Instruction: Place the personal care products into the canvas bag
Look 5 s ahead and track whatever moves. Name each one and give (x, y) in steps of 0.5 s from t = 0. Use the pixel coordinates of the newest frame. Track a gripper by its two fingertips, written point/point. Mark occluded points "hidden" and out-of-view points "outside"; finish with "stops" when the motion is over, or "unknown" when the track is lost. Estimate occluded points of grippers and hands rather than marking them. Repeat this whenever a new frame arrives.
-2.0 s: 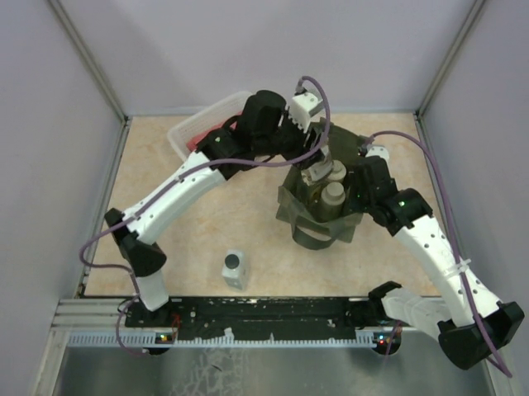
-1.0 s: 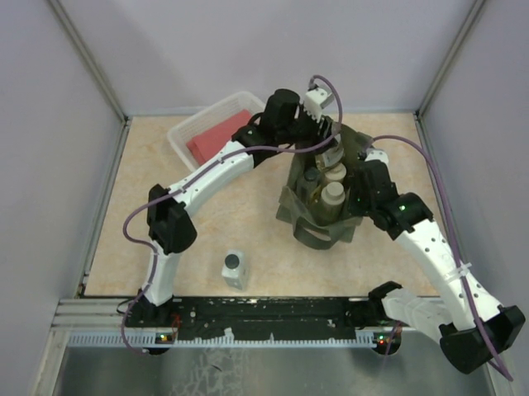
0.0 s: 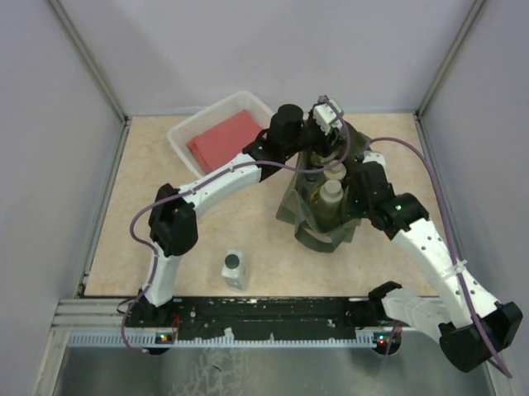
clear amber bottle with white cap: (324, 157) hidden hidden hidden (308, 163) stops
robot's left gripper: (333, 125)/(343, 140) (312, 140)/(323, 152) (311, 142)/(325, 155) (308, 136)/(327, 154) (288, 100)/(310, 124) (250, 167)/(274, 186) (214, 226)/(243, 235) (213, 248)/(242, 254) (222, 250)/(250, 257) (234, 247)/(260, 258) (230, 263)/(255, 278)

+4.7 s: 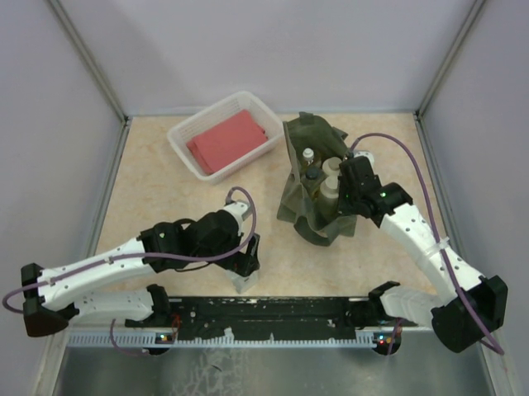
white bottle with dark cap: (242, 273) (243, 269) (244, 265) (270, 237) (313, 200) (321, 182) (320, 184) (315, 191) hidden hidden hidden
olive green canvas bag: (317, 181) (317, 181) (317, 181) (318, 181) (318, 181) (320, 182) (322, 182) (325, 180) (326, 177) (326, 174) (326, 172)
robot's left gripper: (232, 253)/(258, 266) (227, 263)/(253, 278) (235, 262)/(250, 270) (271, 201)/(284, 214) (314, 169)/(327, 186) (315, 155)/(329, 169) (315, 168)/(327, 180) (304, 177)/(315, 190) (299, 175)/(310, 189) (307, 177)/(316, 190) (306, 183)/(314, 196)
robot's right gripper: (344, 205)/(344, 205) (344, 205)/(344, 205) (344, 205)/(344, 205) (344, 205)/(344, 205) (346, 207)/(346, 207) (353, 208)/(353, 208) (357, 208)/(357, 208) (362, 202)/(362, 202) (366, 197)/(366, 197) (366, 189)/(366, 189) (369, 183)/(369, 183)

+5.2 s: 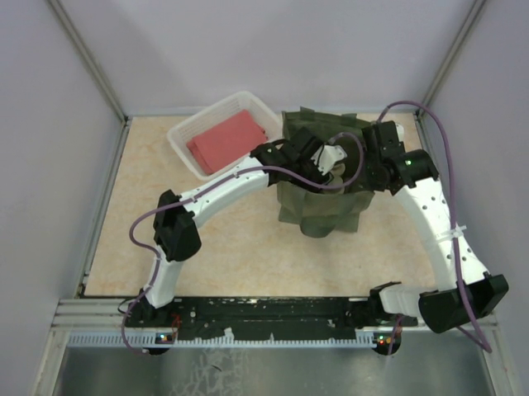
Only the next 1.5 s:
robot's left gripper: (306, 184)/(314, 196) (307, 170)/(324, 193) (242, 125)/(272, 143) (239, 154)/(269, 164)
robot's right gripper: (369, 183)/(369, 183) (369, 182)/(369, 182) (353, 179)/(387, 184) (369, 166)/(406, 171)

